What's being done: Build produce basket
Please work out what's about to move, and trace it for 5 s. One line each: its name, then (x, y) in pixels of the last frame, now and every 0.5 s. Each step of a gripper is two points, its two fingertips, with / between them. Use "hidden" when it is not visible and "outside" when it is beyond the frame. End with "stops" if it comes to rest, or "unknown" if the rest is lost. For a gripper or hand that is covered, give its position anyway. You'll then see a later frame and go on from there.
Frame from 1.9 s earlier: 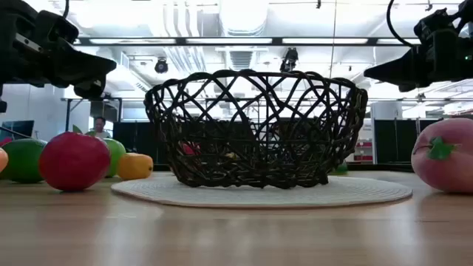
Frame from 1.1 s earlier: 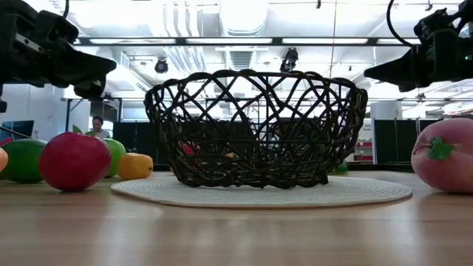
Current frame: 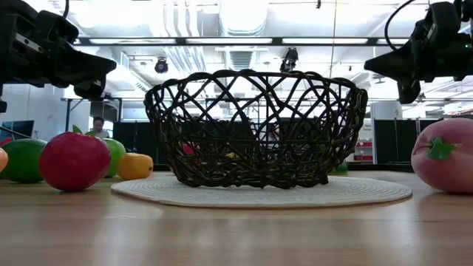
pink peach: (452, 156) (452, 156) (452, 156) (452, 156) (449, 155) (338, 86) (254, 84) (227, 138) (215, 150) stops
black wicker basket: (256, 130) (256, 130) (256, 130) (256, 130) (256, 130) (256, 130) (256, 130) (247, 130) (242, 131) stops
round woven placemat: (262, 191) (262, 191) (262, 191) (262, 191) (262, 191) (262, 191) (262, 191) (252, 189) (246, 188) stops
robot's right gripper: (361, 93)/(361, 93) (373, 92)/(372, 96) (406, 109)/(398, 126) (462, 167)/(426, 166) (467, 208)/(432, 195) (351, 15)/(347, 41) (238, 107)/(244, 117) (213, 154)/(226, 155) (208, 139)/(225, 137) (300, 86)/(315, 86) (357, 131)/(381, 130)

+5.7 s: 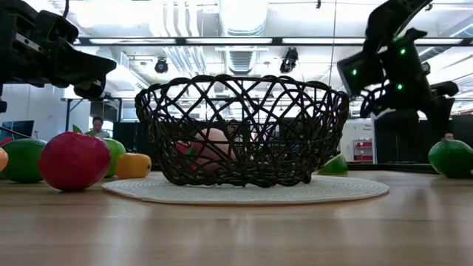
dark green avocado: (452, 159) (456, 158) (420, 130) (326, 81) (269, 122) (265, 149) (269, 153) stops
watermelon slice: (326, 164) (326, 164) (326, 164) (326, 164) (326, 164) (326, 164) (326, 164) (326, 164) (326, 164) (336, 164) (352, 151)
robot's right gripper: (415, 171)/(437, 154) (436, 189)/(449, 167) (420, 179)/(426, 163) (299, 80)/(313, 83) (248, 135)/(261, 133) (236, 156)/(249, 144) (262, 99)/(274, 90) (335, 131)/(335, 120) (323, 169)/(315, 154) (331, 185)/(327, 179) (333, 162)/(333, 160)

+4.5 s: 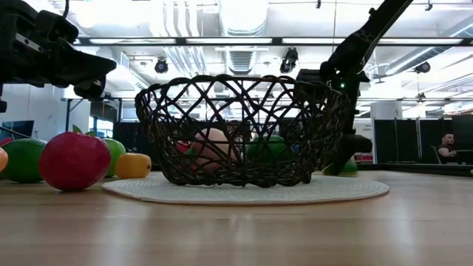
pink peach: (213, 151) (213, 151) (213, 151) (213, 151) (213, 151) (216, 151) (219, 151) stops
watermelon slice: (336, 164) (352, 151) (330, 86) (261, 40) (211, 88) (218, 132) (215, 145) (208, 148) (201, 151) stops
robot's right gripper: (331, 185)/(327, 179) (333, 162)/(333, 160) (314, 79)/(314, 79) (273, 18)/(271, 22) (219, 52)/(217, 57) (222, 100)/(221, 106) (255, 83)/(257, 94) (219, 114)/(225, 121) (288, 74)/(294, 81) outside outside

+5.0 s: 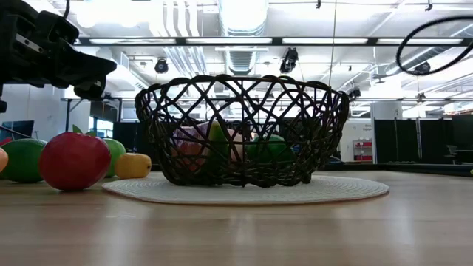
dark green avocado: (269, 153) (269, 153) (269, 153) (269, 153) (268, 153) (266, 152) (273, 152) (295, 152) (314, 153) (331, 154) (334, 154)
watermelon slice: (201, 151) (201, 151) (201, 151) (201, 151) (199, 151) (191, 151) (197, 151) (223, 150) (251, 150) (279, 149) (285, 149)
celery stalk: hidden (470, 172) (391, 139) (293, 97) (209, 74) (188, 116) (189, 123) (206, 122) (224, 122) (244, 121) (248, 121)
black wicker basket: (242, 131) (242, 131) (242, 131) (242, 131) (240, 131) (234, 131) (241, 131) (263, 131) (285, 132) (309, 133) (313, 133)
round woven placemat: (246, 188) (246, 188) (246, 188) (246, 188) (244, 188) (236, 188) (244, 188) (269, 187) (294, 186) (319, 186) (324, 185)
robot's right gripper: outside outside outside (296, 21)/(297, 23) (189, 76)/(191, 77) (169, 107)/(178, 110) (232, 121)/(243, 124) (309, 163)/(310, 162) (359, 144)/(359, 144) (259, 67)/(260, 67) (198, 108)/(202, 108)

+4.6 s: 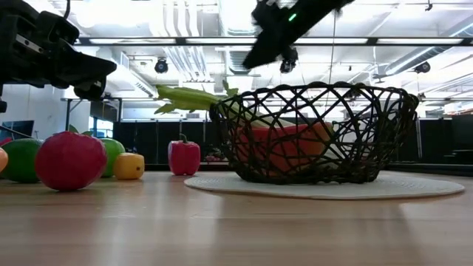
red bell pepper: (184, 157) (184, 157) (184, 156) (186, 157) (188, 157) (204, 122) (225, 77) (327, 115) (341, 144) stops
robot's right gripper: (244, 72)/(245, 73) (192, 116)/(196, 115) (184, 137)/(185, 137) (185, 129)/(186, 129) (189, 133)/(191, 134) (186, 139)/(186, 139) (223, 63)/(224, 63) (315, 107)/(315, 107) (326, 146)/(328, 145) (319, 110)/(325, 110) (319, 70)/(319, 77)

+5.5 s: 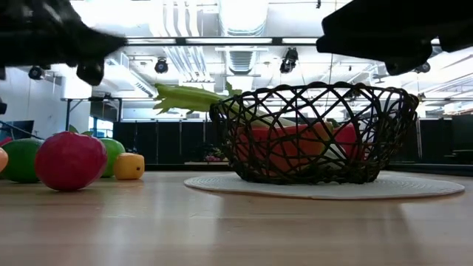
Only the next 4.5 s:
green apple: (106, 158) (106, 158) (106, 158) (106, 158) (107, 157) (127, 124) (192, 83) (286, 98) (350, 118) (357, 130)
robot's left gripper: (127, 43)/(127, 43) (111, 108)/(112, 107) (105, 133)/(115, 133) (112, 129)/(121, 128) (111, 135)/(116, 135) (132, 109)/(132, 109) (197, 38)/(197, 38) (302, 56)/(302, 56) (350, 96)/(350, 96) (345, 94)/(351, 90)
robot's right gripper: (313, 76)/(311, 83) (313, 76)/(311, 82) (314, 78)/(311, 82) (314, 78)/(311, 83) (314, 78)/(311, 83) (391, 26)/(382, 34) outside outside outside outside

